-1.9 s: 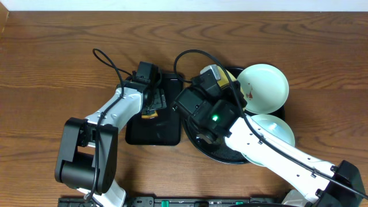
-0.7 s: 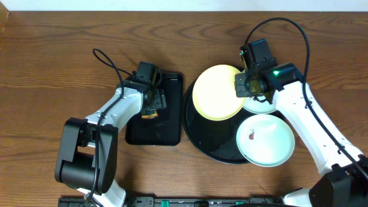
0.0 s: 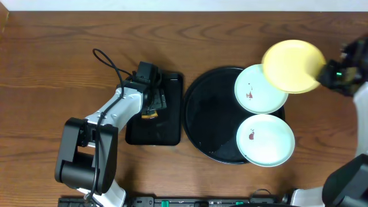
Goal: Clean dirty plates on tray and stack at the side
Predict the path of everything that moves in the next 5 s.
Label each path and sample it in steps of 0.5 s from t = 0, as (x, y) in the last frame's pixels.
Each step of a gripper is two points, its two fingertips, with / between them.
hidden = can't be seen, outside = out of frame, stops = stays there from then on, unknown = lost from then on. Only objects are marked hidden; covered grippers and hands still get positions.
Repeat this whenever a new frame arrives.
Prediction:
yellow plate: (294, 67) (339, 75) (322, 87) (316, 92) stops
pale green plate: (262, 89) (262, 89) (262, 89) (262, 89) (262, 89) (262, 89) (258, 89) (248, 91) (240, 94) (233, 97) (233, 97)
robot's left gripper: (137, 108)/(159, 102) (137, 108)/(159, 102) (137, 108)/(159, 102) (137, 108)/(159, 102) (137, 108)/(159, 102) (137, 108)/(159, 102) (137, 108)/(159, 102) (137, 108)/(159, 102) (136, 106)/(160, 100) (142, 102)/(159, 98) (146, 102)/(162, 100)
robot's right gripper: (323, 76)/(323, 76) (367, 90)/(367, 90) (340, 106)/(341, 107) (329, 72)/(345, 79) (282, 82)/(298, 82) (283, 89)/(293, 89) (284, 90)/(284, 90) (271, 91)/(271, 91) (259, 93)/(259, 93) stops

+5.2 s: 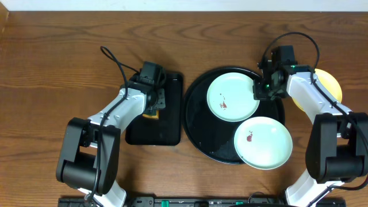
orange and green sponge: (151, 111) (151, 111) (152, 110) (152, 110) (152, 109) (150, 103) (149, 100) (151, 98) (157, 96) (163, 97) (164, 97)
robot's left gripper: (149, 103)/(158, 102) (146, 110)/(157, 109) (146, 106)/(157, 105) (148, 105)/(154, 105) (147, 103)/(157, 102) (149, 102)/(150, 102) (144, 97)/(145, 97) (149, 94)/(150, 94) (156, 90)/(158, 90) (158, 93)/(159, 93) (161, 91)/(162, 91)

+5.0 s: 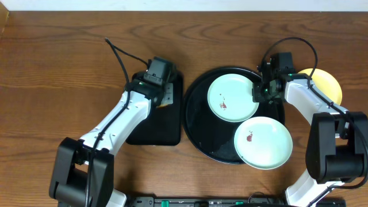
orange and green sponge: (164, 97) (209, 82) (234, 98) (237, 100) (236, 99) (235, 98) (234, 98) (234, 98) (232, 96) (229, 93) (224, 86)
robot's left gripper: (161, 91)/(162, 91) (208, 83)/(209, 83) (231, 97)/(232, 97) (234, 99)/(236, 100) (232, 98)/(233, 98) (229, 102)/(232, 103) (229, 104)/(231, 104) (227, 104)/(231, 106) (226, 104)/(229, 106) (220, 98)/(223, 100) (220, 91)/(222, 93)

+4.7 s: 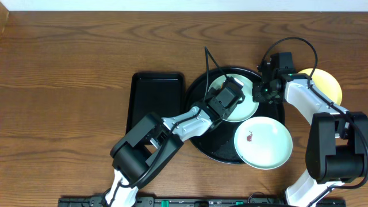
pale green plate: (233, 98) (233, 97) (233, 97) (233, 97) (233, 97) (233, 97) (233, 97) (233, 97) (233, 96) (241, 80) (230, 90)
orange and green sponge: (227, 91) (223, 81) (219, 71) (197, 73) (147, 97) (146, 104) (155, 105) stops
robot's left gripper: (222, 94)/(224, 95) (219, 89)/(221, 90) (215, 75)/(217, 76) (190, 81)/(193, 82) (140, 95)/(142, 94) (142, 101)/(145, 100) (151, 101)/(154, 100) (142, 102)/(163, 100) stops
robot's right gripper: (257, 94)/(257, 94) (257, 94)/(257, 94) (257, 94)/(257, 94) (256, 94)/(258, 94) (255, 94)/(259, 94) (254, 93)/(259, 93) (254, 93)/(260, 93) (255, 93)/(258, 93) (256, 93)/(256, 93) (269, 72)/(269, 72) (248, 77)/(248, 77)

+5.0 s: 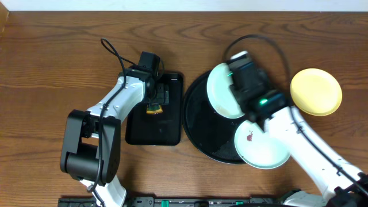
pale green plate: (230, 90) (232, 85) (231, 81) (223, 81) (253, 80) (290, 83) (318, 87) (316, 91) stops
robot's right gripper: (250, 77)/(250, 77) (244, 75)/(244, 75) (243, 75)/(243, 75) (241, 76)/(241, 76) (296, 74)/(296, 74) (363, 95)/(363, 95) (335, 94)/(345, 105) (293, 87)/(313, 98) (278, 131)/(310, 144) (283, 141)/(300, 151) (284, 147)/(293, 153)

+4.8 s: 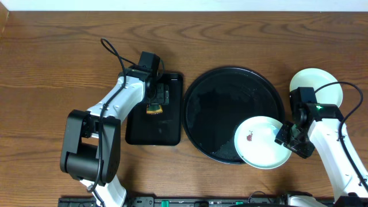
pale green plate: (263, 143) (263, 141) (262, 138) (255, 126) (247, 111) (240, 100) stops
robot's left gripper: (142, 102)/(164, 100) (142, 102)/(164, 99) (142, 101)/(164, 99) (142, 101)/(164, 99) (142, 101)/(164, 99) (142, 101)/(164, 99) (142, 100)/(164, 98) (142, 101)/(164, 99) (142, 101)/(164, 99) (146, 99)/(161, 98) (151, 99)/(157, 98)
robot's right gripper: (283, 143)/(297, 152) (284, 153)/(291, 158) (286, 154)/(286, 154) (275, 117)/(275, 117) (269, 103)/(269, 103) (260, 102)/(265, 104) (260, 86)/(274, 87) (261, 97)/(267, 97) (262, 98)/(264, 98) (263, 102)/(264, 102) (263, 102)/(264, 102)

